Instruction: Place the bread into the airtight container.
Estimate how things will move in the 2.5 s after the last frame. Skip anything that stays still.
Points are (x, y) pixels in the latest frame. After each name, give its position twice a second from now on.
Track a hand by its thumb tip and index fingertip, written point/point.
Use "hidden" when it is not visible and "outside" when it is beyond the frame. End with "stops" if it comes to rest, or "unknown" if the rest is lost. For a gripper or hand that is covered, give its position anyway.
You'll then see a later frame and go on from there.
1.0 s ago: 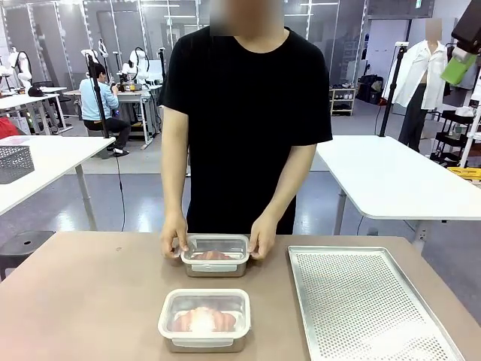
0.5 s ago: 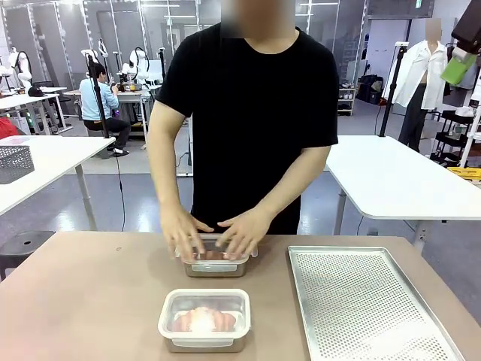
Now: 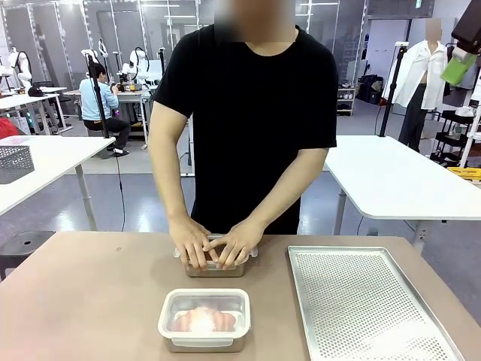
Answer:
human hand on the left: (211, 237)/(205, 267) (197, 251)/(191, 275) (179, 234)/(177, 254) (174, 220)/(174, 236) (189, 222)/(188, 233) (204, 223)/(201, 229)
human hand on the right: (204, 249)/(219, 266) (224, 258)/(221, 268) (259, 232)/(257, 242) (280, 214)/(283, 225) (277, 222)/(281, 230) (274, 231)/(279, 235)

